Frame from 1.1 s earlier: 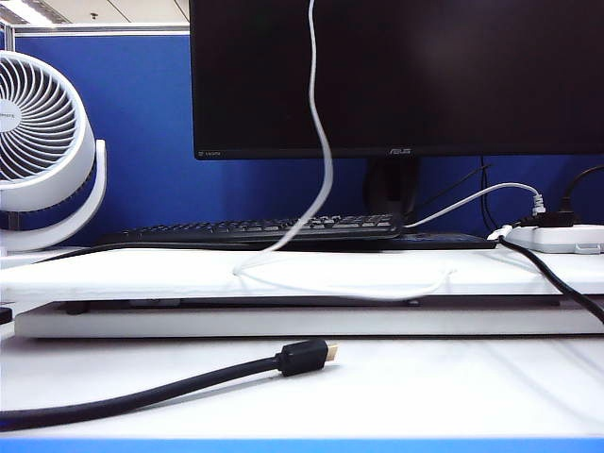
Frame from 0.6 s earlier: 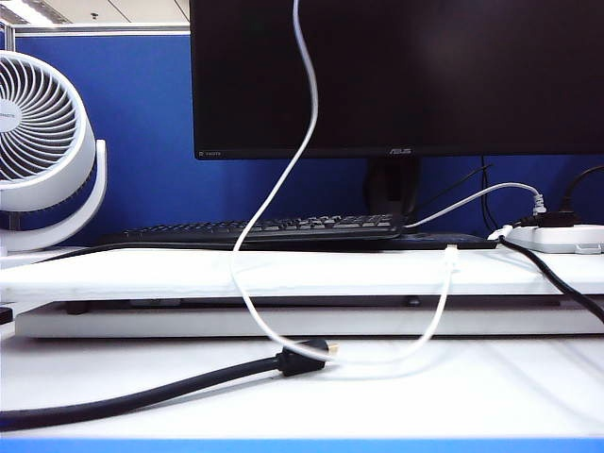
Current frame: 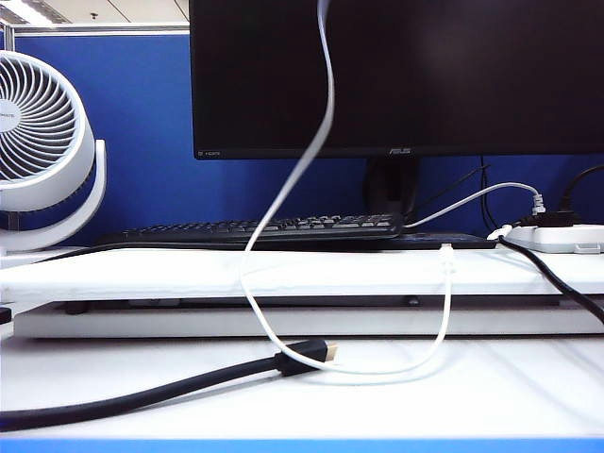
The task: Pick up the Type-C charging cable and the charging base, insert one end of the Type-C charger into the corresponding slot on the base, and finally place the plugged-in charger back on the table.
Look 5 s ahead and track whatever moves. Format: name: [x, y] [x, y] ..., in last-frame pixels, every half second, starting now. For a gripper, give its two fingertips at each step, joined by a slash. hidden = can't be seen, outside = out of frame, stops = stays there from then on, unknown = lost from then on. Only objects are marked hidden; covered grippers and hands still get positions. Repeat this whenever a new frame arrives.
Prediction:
white charging base: hidden hidden hidden [415, 180] [408, 238] stops
white Type-C cable: [316, 234] [333, 232] [327, 250] [312, 280] [316, 290] stops
robot's left gripper: outside outside outside outside outside outside outside outside outside outside [59, 123]/[60, 122]
robot's right gripper: outside outside [408, 59]/[428, 57] [413, 237]/[430, 230] [396, 258]/[434, 242] [381, 153]/[418, 145] outside outside outside outside outside

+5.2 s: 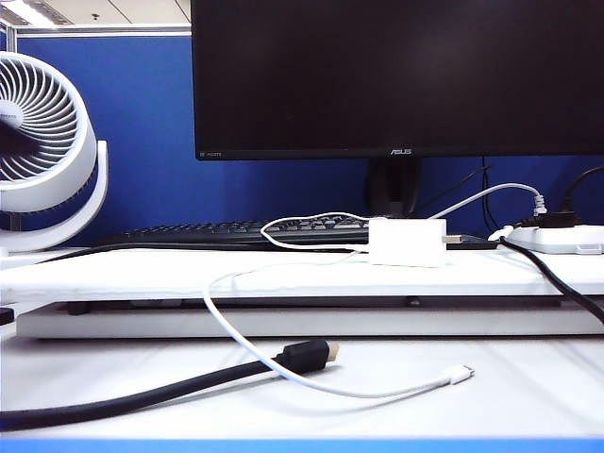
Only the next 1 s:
robot's left gripper: [28, 150]/[29, 149] outside outside

